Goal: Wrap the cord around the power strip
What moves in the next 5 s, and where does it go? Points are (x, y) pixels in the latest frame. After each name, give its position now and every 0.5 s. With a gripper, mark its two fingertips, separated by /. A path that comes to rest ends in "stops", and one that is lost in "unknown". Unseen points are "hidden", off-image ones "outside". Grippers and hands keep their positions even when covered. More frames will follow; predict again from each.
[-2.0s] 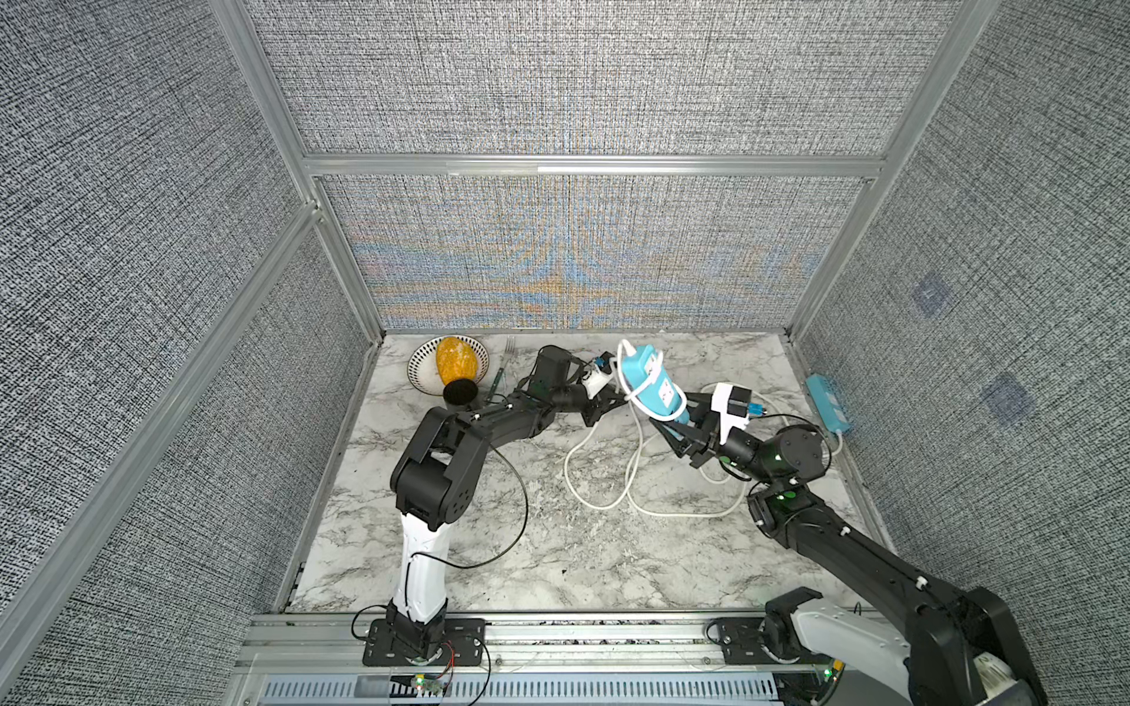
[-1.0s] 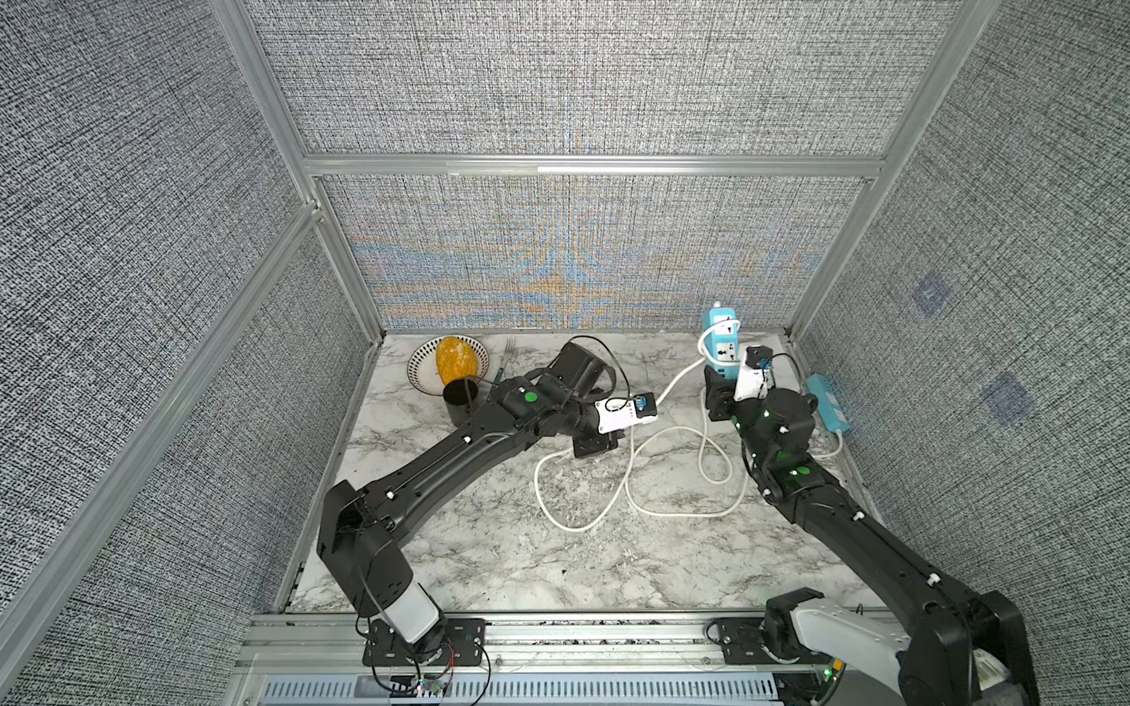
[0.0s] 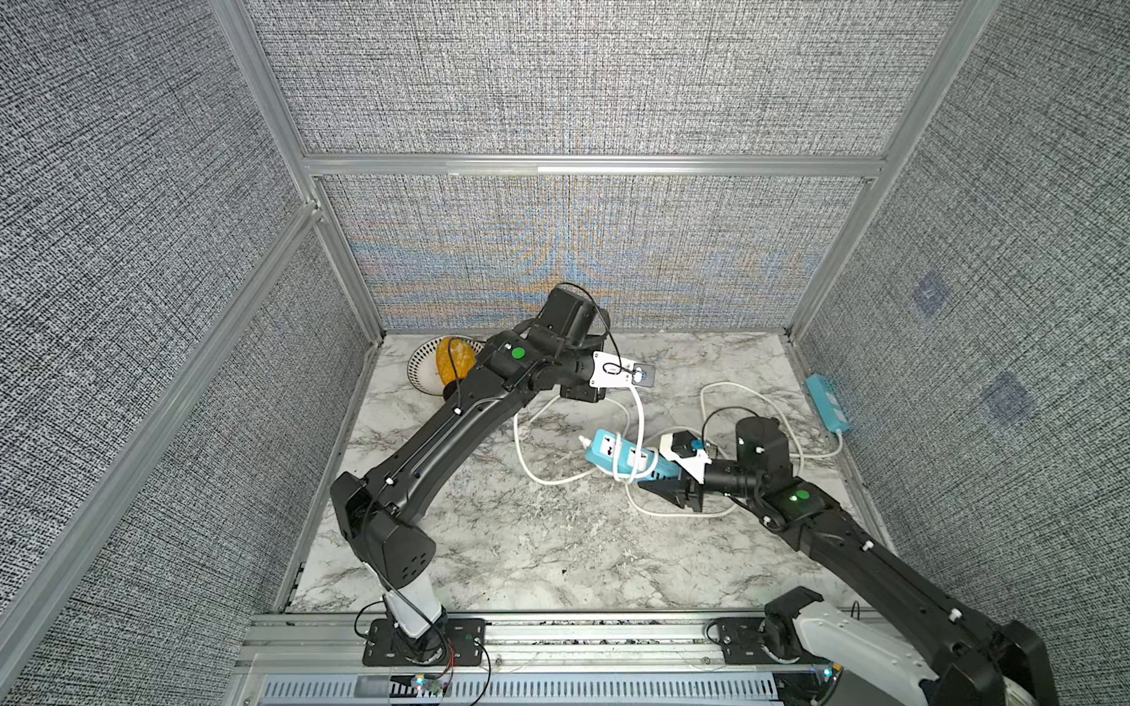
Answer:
blue power strip: (634, 461) (657, 445) (691, 411) (711, 385) (716, 369) (721, 352) (730, 343) (744, 345) (759, 347) (739, 364) (683, 408)
white power cord: (584, 434) (606, 443) (633, 448) (658, 444) (666, 438) (673, 432) (680, 426) (683, 419) (687, 412) (670, 408) (636, 416)
robot's left gripper: (611, 368)/(610, 371) (625, 390)/(625, 393) (655, 402)/(655, 405) (669, 416)/(669, 418) (675, 419)/(676, 422) (674, 423)/(676, 426) (669, 465)/(671, 469) (684, 479)/(685, 481) (651, 451)/(653, 455) (609, 415)/(610, 419) (620, 362)/(620, 366)
robot's right gripper: (638, 484)/(643, 458) (653, 466)/(662, 438) (683, 432)/(702, 411) (699, 403)/(724, 391) (695, 389)/(723, 379) (686, 376)/(713, 365) (716, 352)/(747, 346) (717, 347)/(748, 342) (751, 351)/(782, 348) (734, 375)/(761, 369) (678, 418)/(694, 402)

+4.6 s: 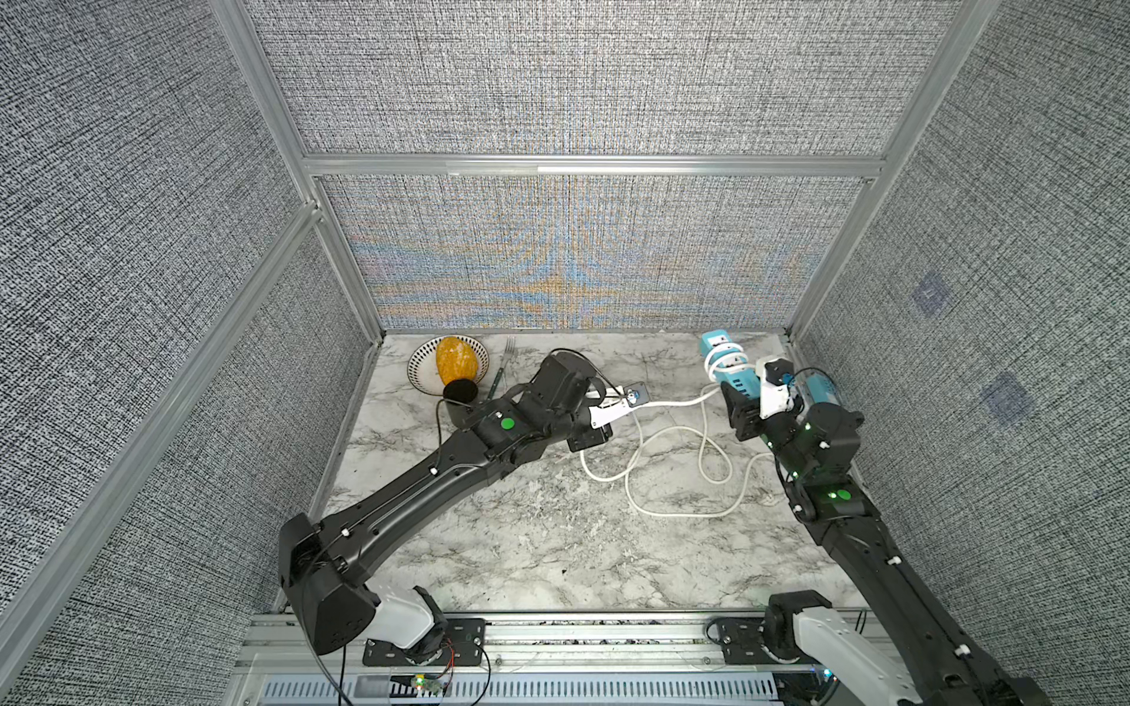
blue power strip: (731, 369) (671, 418) (653, 448) (656, 431) (670, 408) (693, 381) (695, 366) (690, 353) (690, 344) (717, 314) (749, 281)
white power cord: (664, 408) (629, 418) (614, 420) (625, 419) (645, 414) (673, 407) (680, 404) (678, 399) (673, 404) (671, 383) (682, 365)
robot's left gripper: (607, 405)/(609, 408) (626, 356)/(626, 360) (626, 352)/(626, 355) (652, 366)/(652, 370) (670, 381)/(671, 384) (685, 387)/(686, 389) (693, 397)/(694, 400) (679, 396)/(682, 398) (683, 400)/(685, 402) (692, 423)/(696, 427) (689, 441)/(697, 451)
robot's right gripper: (724, 383)/(749, 375) (670, 431)/(683, 413) (660, 469)/(664, 442) (657, 460)/(660, 431) (674, 433)/(685, 405) (692, 404)/(712, 382) (692, 380)/(718, 363) (686, 371)/(712, 357) (686, 357)/(713, 346) (705, 328)/(735, 321) (732, 297)/(765, 294)

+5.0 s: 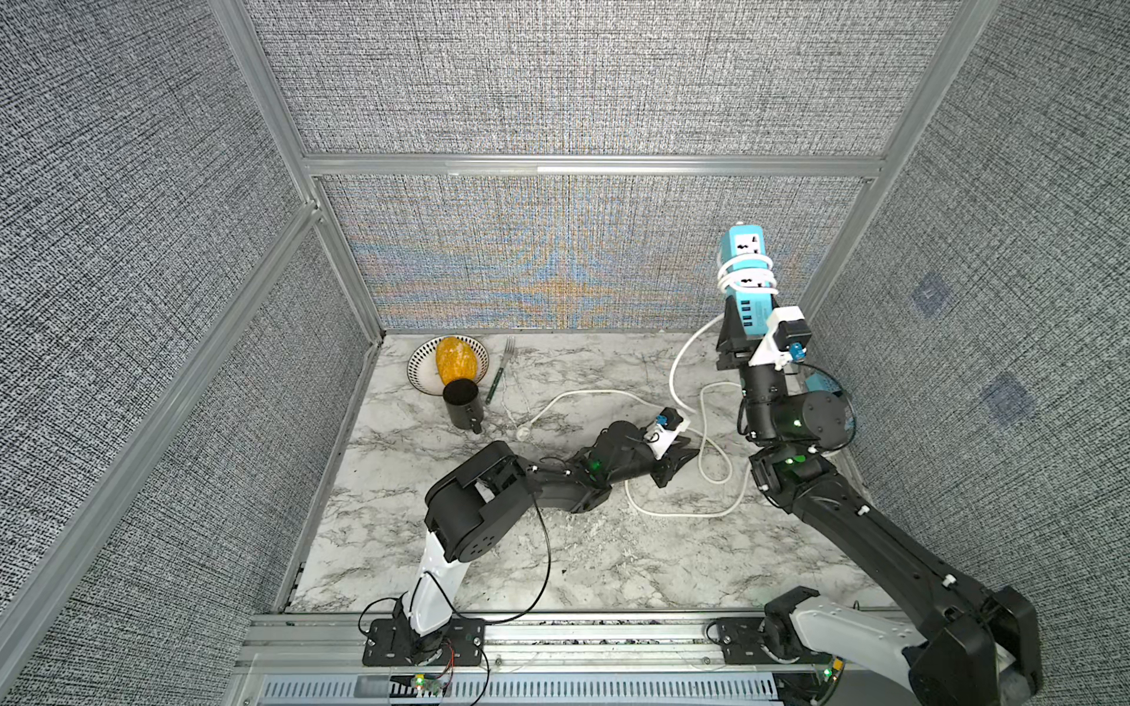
blue power strip: (749, 281) (749, 279) (754, 277) (769, 276) (758, 300) (718, 345) (674, 403) (646, 448) (653, 435) (682, 379) (712, 325)
white power cord: (682, 365) (682, 362) (686, 357) (689, 352) (687, 354) (666, 367) (635, 383) (614, 389) (611, 380) (628, 367) (657, 349)
robot's left gripper: (689, 441)/(697, 451) (682, 415)/(700, 437) (686, 395)/(701, 408) (674, 418)/(676, 421) (617, 404)/(619, 407) (608, 385)/(610, 389) (608, 326)/(609, 330) (621, 289)/(622, 293) (616, 288)/(618, 292) (619, 319)/(620, 322) (632, 360)/(633, 364)
robot's right gripper: (732, 297)/(765, 294) (731, 296)/(764, 293) (736, 295)/(770, 292) (757, 285)/(791, 285) (749, 308)/(779, 304) (716, 357)/(740, 350) (671, 413)/(686, 397) (644, 474)/(649, 449) (657, 467)/(659, 438) (684, 404)/(696, 379) (718, 339)/(746, 325)

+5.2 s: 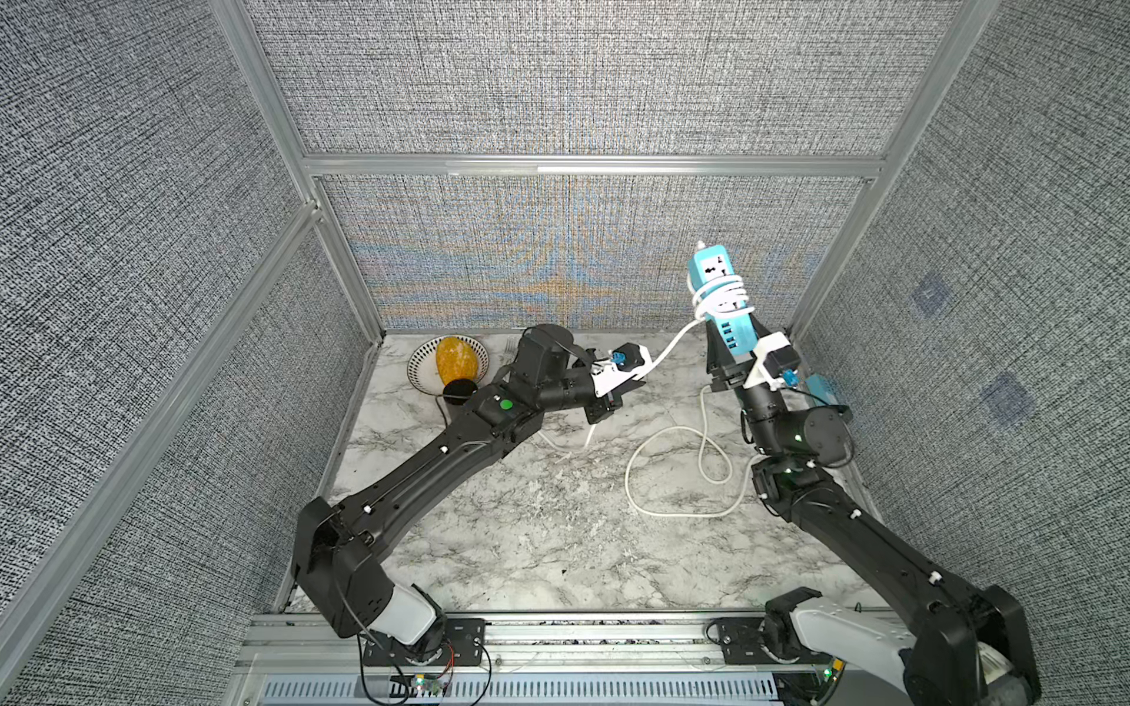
blue power strip: (724, 304) (682, 342) (653, 412) (638, 442) (647, 443) (663, 422) (693, 390) (733, 351) (724, 346) (684, 364) (654, 411)
white power cord: (671, 341) (637, 360) (611, 409) (610, 432) (619, 429) (632, 411) (658, 388) (692, 360) (687, 356) (654, 368) (636, 407)
robot's left gripper: (640, 377)/(641, 381) (627, 356)/(628, 361) (637, 379)/(636, 383) (642, 357)/(638, 380) (636, 362)/(635, 388) (647, 369)/(647, 386) (649, 402)/(649, 406) (656, 427)/(656, 429) (630, 391)/(631, 394) (631, 392)/(631, 396) (643, 388)/(642, 391)
robot's right gripper: (713, 320)/(743, 310) (680, 360)/(704, 344) (645, 435)/(653, 411) (652, 462)/(650, 431) (660, 465)/(655, 433) (673, 455)/(673, 420) (695, 414)/(708, 385) (723, 368)/(752, 355) (726, 353)/(756, 346) (684, 368)/(705, 352) (648, 438)/(655, 414)

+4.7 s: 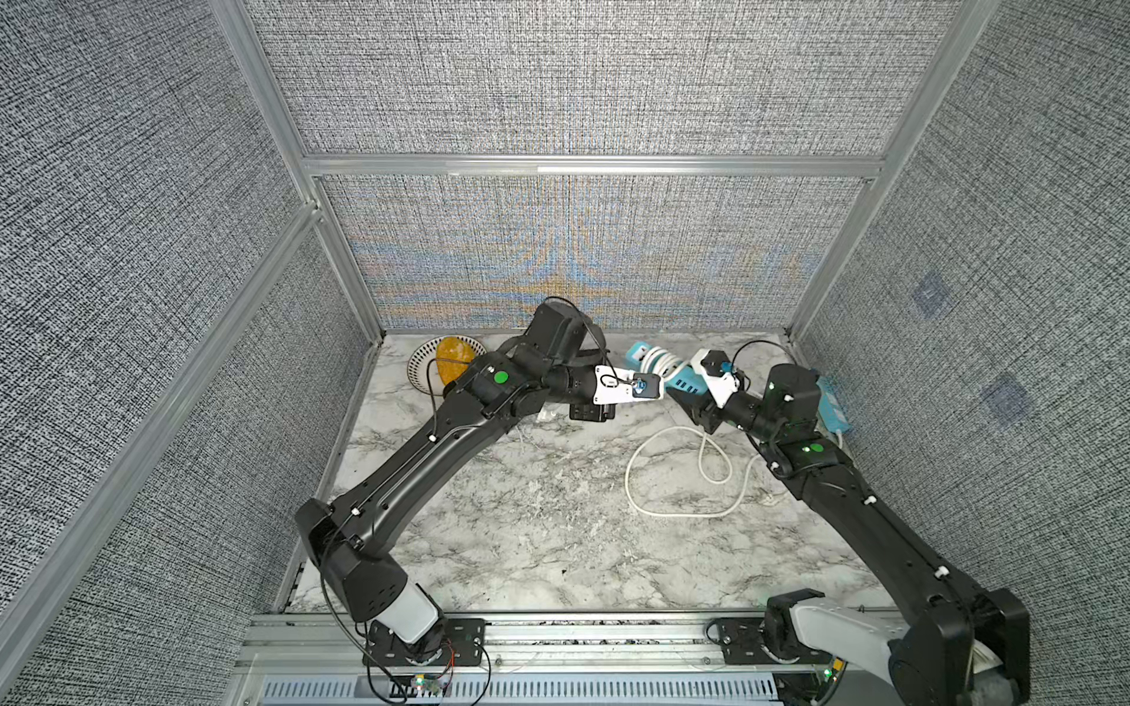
blue power strip: (667, 371) (645, 438) (649, 449) (663, 436) (676, 416) (690, 395) (704, 375) (704, 358) (673, 389) (640, 428) (617, 449)
white power cord: (641, 372) (632, 430) (640, 441) (650, 427) (664, 410) (679, 394) (694, 377) (694, 365) (658, 392) (624, 426) (604, 447)
robot's left gripper: (633, 388)/(633, 391) (646, 389)/(644, 392) (665, 385)/(662, 406) (663, 404)/(663, 423) (659, 423)/(662, 437) (678, 426)/(683, 451) (693, 434)/(693, 437) (666, 435)/(667, 439) (611, 395)/(611, 399) (607, 395)/(606, 398) (609, 423)/(608, 426)
robot's right gripper: (669, 388)/(686, 370) (648, 466)/(650, 439) (663, 470)/(662, 436) (673, 458)/(678, 423) (692, 430)/(708, 399) (691, 422)/(708, 391) (699, 405)/(720, 377) (710, 356)/(738, 342) (672, 397)/(692, 381) (625, 463)/(630, 438) (621, 467)/(620, 444)

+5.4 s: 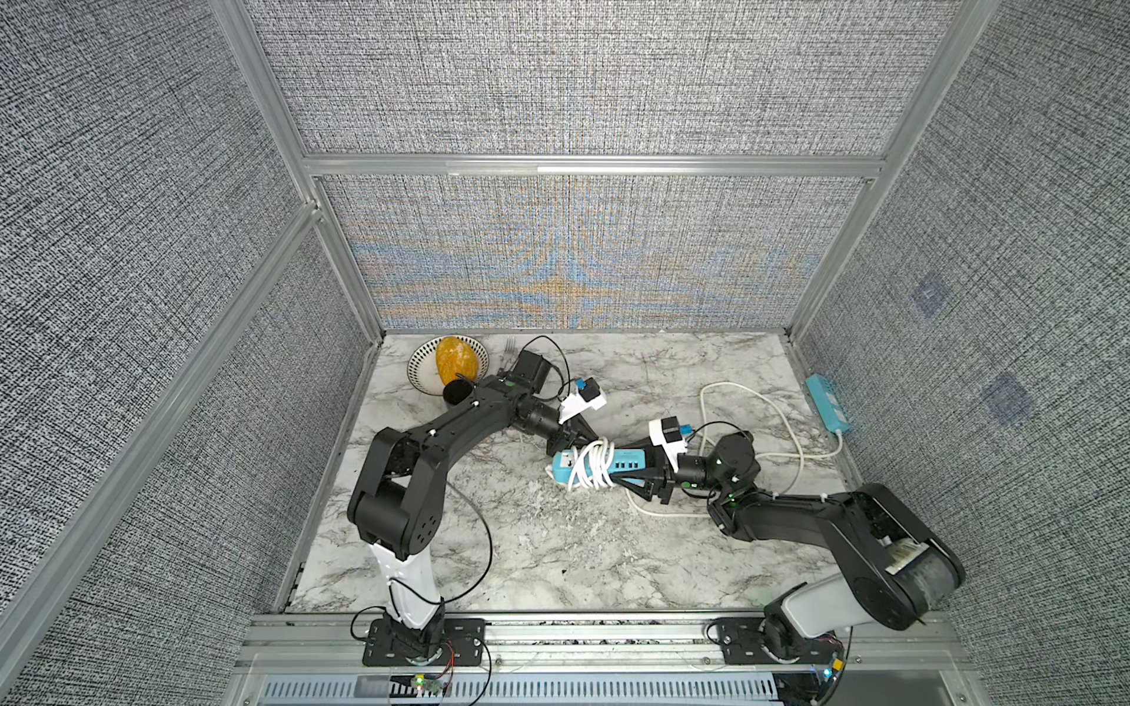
blue power strip: (599, 466) (587, 481) (579, 478) (564, 459) (548, 436) (552, 415) (571, 398) (588, 392) stops
white power cord: (588, 464) (577, 480) (570, 477) (555, 456) (539, 431) (546, 410) (569, 391) (583, 385) stops
robot's left gripper: (601, 447)/(601, 451) (594, 473)/(596, 476) (572, 442)/(589, 462) (537, 420)/(567, 437) (502, 384)/(540, 402) (491, 366)/(534, 384) (493, 365)/(537, 383) (513, 360)/(557, 385) (538, 350)/(579, 375) stops
robot's right gripper: (610, 474)/(610, 452) (598, 494)/(601, 475) (587, 483)/(589, 465) (574, 466)/(579, 452) (546, 441)/(556, 430) (540, 437)/(569, 417) (567, 456)/(599, 433) (614, 421)/(654, 405) (775, 416)/(817, 437) (800, 451)/(835, 479) (799, 442)/(826, 461)

